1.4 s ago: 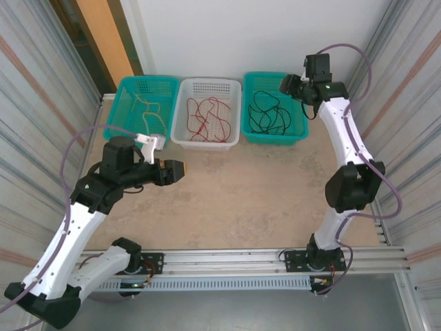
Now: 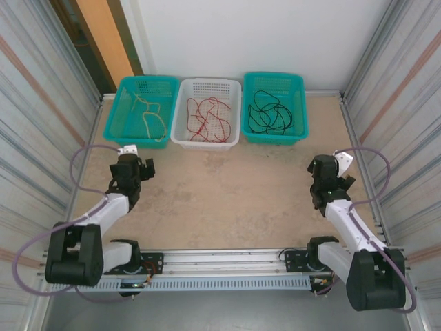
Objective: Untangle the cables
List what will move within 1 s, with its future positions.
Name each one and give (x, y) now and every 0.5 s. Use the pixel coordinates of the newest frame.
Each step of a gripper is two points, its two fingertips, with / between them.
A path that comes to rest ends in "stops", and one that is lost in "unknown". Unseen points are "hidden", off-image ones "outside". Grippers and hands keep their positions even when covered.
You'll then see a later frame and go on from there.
robot's left gripper: (122, 164)/(146, 161) (134, 158)/(156, 158) (135, 156)/(158, 157)
robot's right gripper: (322, 161)/(345, 175) (297, 159)/(320, 162) (297, 153)/(320, 156)

